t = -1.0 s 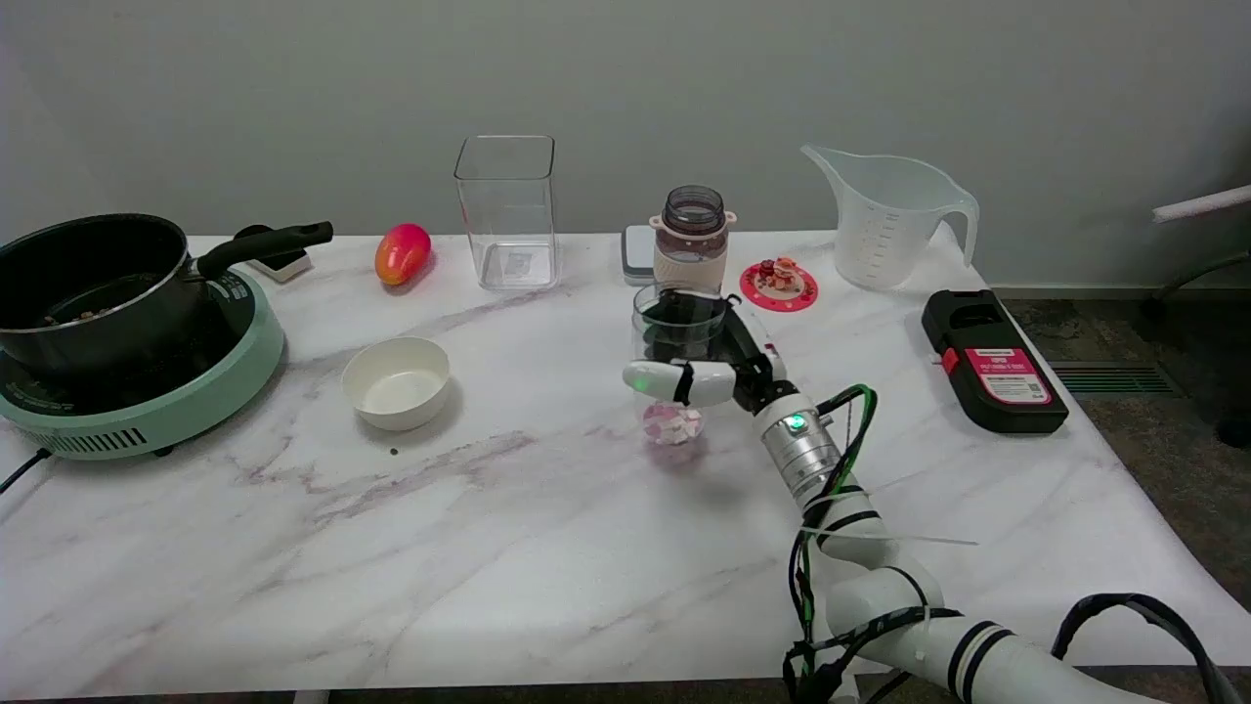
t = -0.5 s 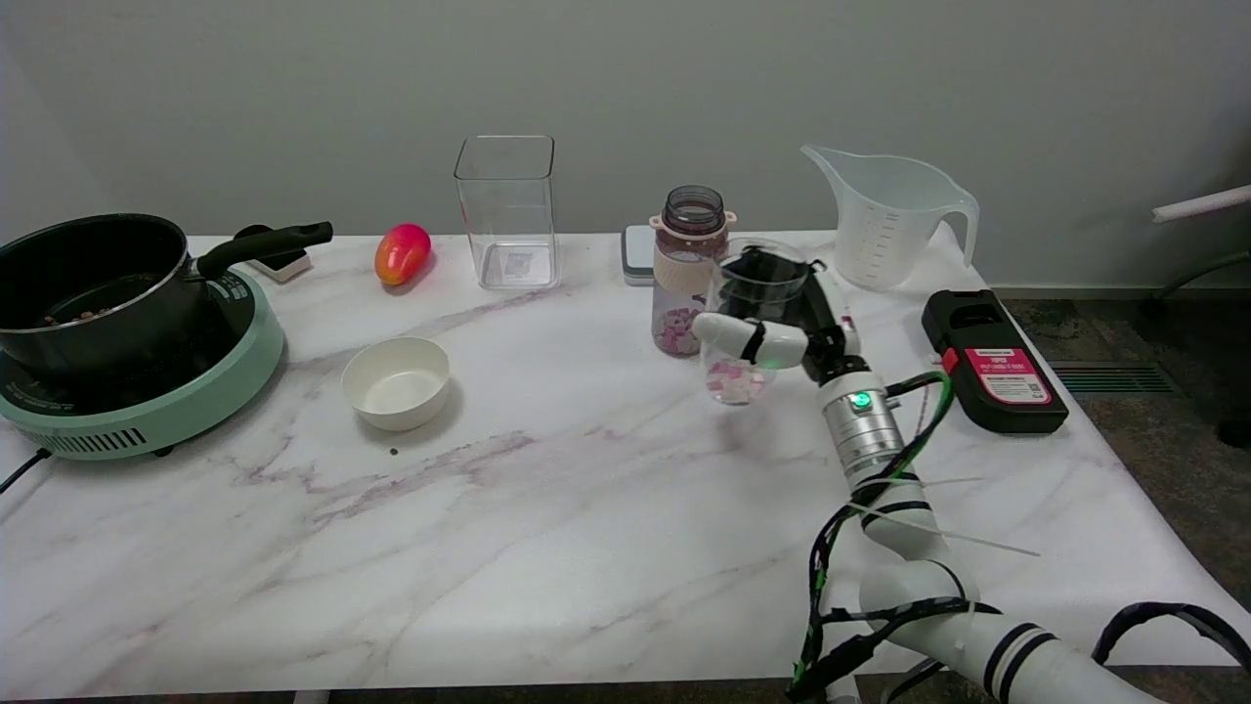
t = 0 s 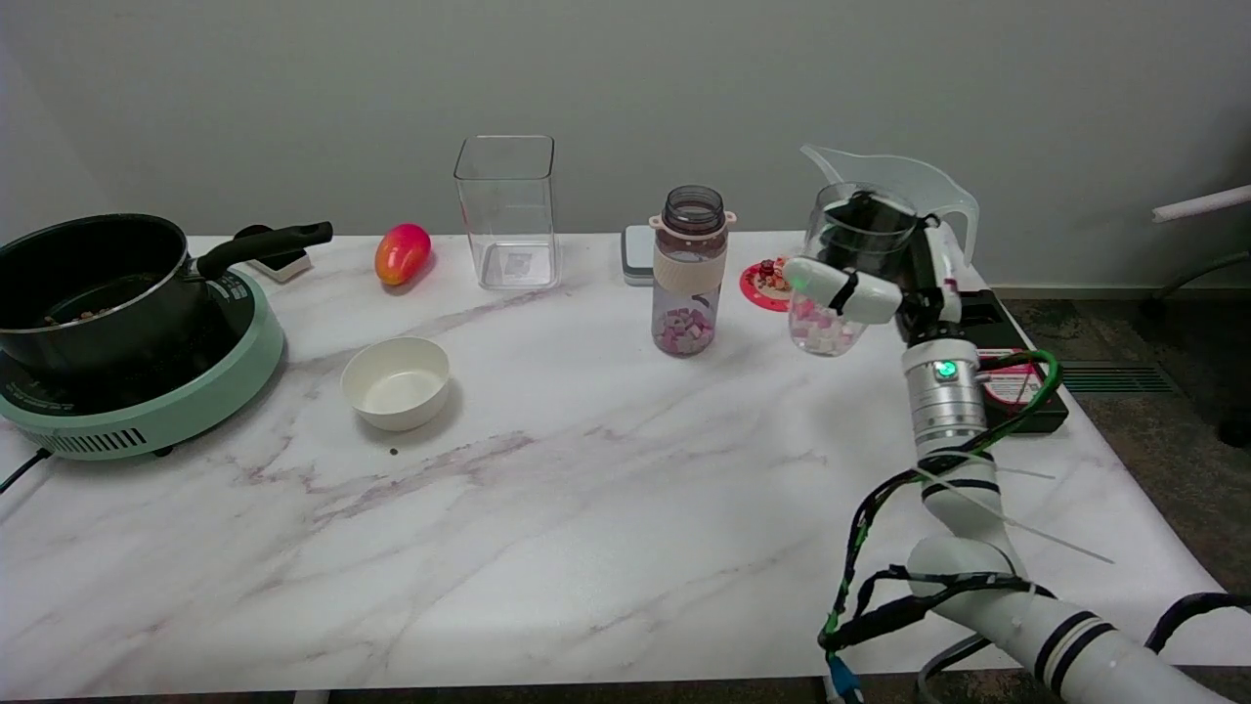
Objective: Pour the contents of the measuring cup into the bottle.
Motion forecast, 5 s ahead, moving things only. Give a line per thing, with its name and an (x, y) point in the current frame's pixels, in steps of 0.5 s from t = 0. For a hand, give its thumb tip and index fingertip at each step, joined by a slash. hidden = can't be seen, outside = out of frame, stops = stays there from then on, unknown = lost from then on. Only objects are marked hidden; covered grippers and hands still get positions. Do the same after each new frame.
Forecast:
clear measuring cup: (848, 266) (858, 201) (826, 163) (815, 149) (810, 150) (803, 149) (797, 147) (784, 141) (774, 139) stops
five-fingered robot hand: (788, 270)/(827, 213) (794, 205)/(827, 153) (765, 183)/(793, 125) (759, 184)/(780, 119) (760, 198)/(770, 129) (757, 205)/(762, 134) (755, 204)/(756, 133) (749, 198)/(745, 127) (743, 198)/(733, 125) stops

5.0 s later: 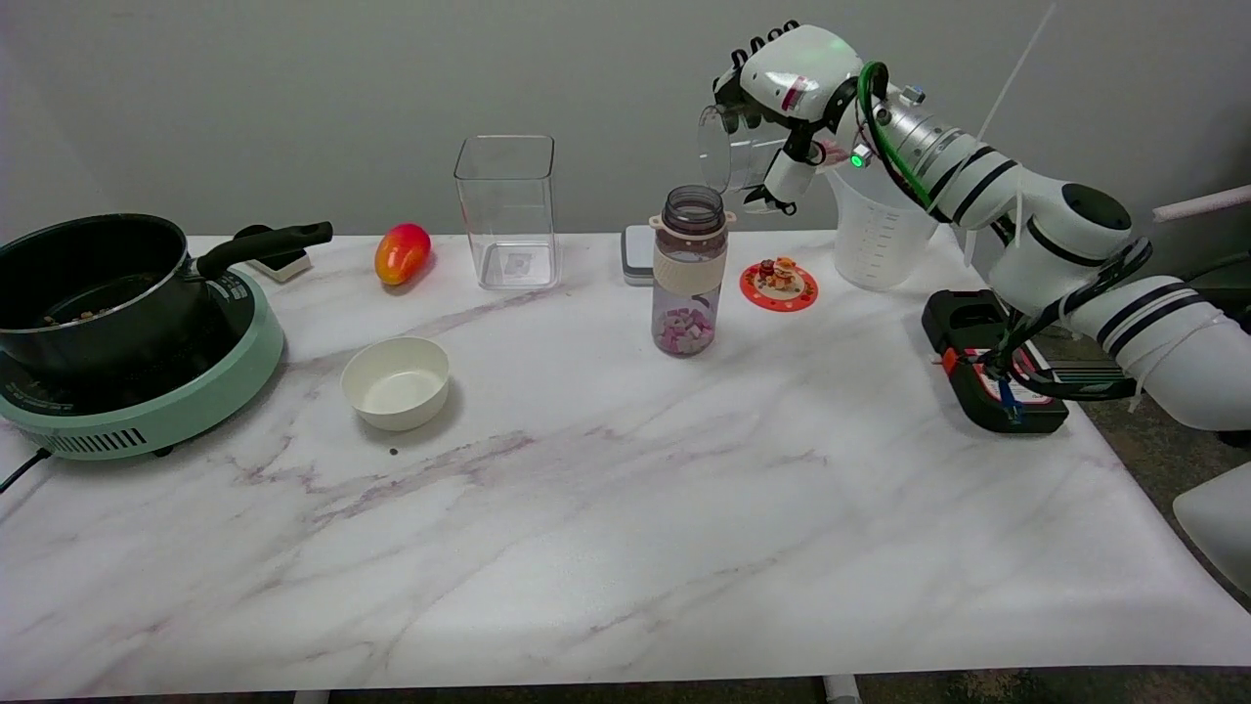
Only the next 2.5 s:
robot's hand: (779, 116) (773, 109) (766, 108) (761, 105) stops

